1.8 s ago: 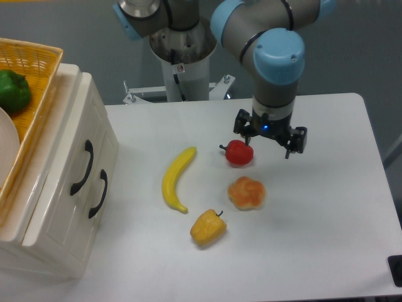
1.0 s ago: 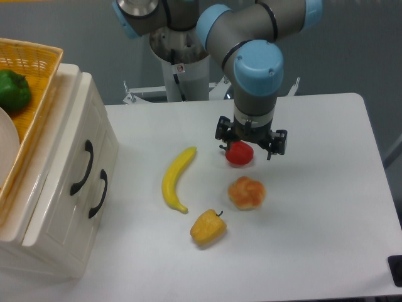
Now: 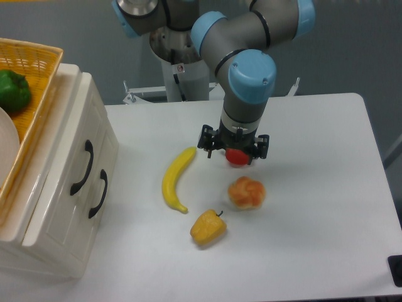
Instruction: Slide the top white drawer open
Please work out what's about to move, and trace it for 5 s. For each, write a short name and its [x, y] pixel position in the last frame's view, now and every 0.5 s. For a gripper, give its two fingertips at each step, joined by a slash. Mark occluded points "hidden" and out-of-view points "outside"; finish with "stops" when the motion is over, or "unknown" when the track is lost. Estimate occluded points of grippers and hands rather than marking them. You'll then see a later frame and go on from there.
gripper: [246, 161]/[210, 155] [227, 167]/[190, 163] [209, 169]/[172, 166] [175, 168]/[138, 167] [153, 166]/[115, 165] [139, 167]/[100, 165] [133, 169]/[93, 166] [129, 171]/[90, 168] [128, 172]/[90, 165] stops

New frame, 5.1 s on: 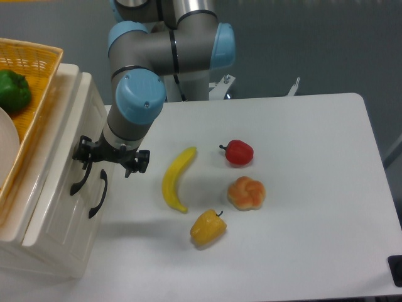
white drawer with black handle: [34, 164] [33, 164] [33, 164] [35, 165] [42, 166] [53, 167] [64, 169] [78, 171] [87, 173] stops
gripper: [127, 173]/[88, 166] [123, 173]/[85, 165] [125, 174]/[87, 166] [128, 174]/[90, 167] [135, 174]/[97, 168] [144, 176]/[106, 170] [158, 176]/[120, 172] [171, 176]/[134, 174] [180, 176]/[143, 175] stops

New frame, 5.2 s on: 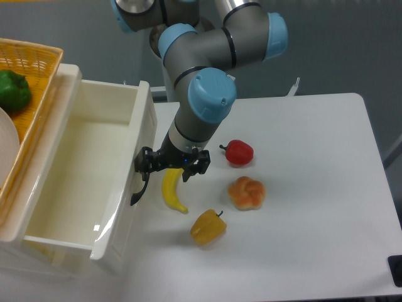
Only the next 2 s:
gripper: [183, 177]/[146, 177] [182, 178]/[145, 177] [184, 176]/[148, 175] [209, 176]/[172, 176] [241, 171]/[204, 167]

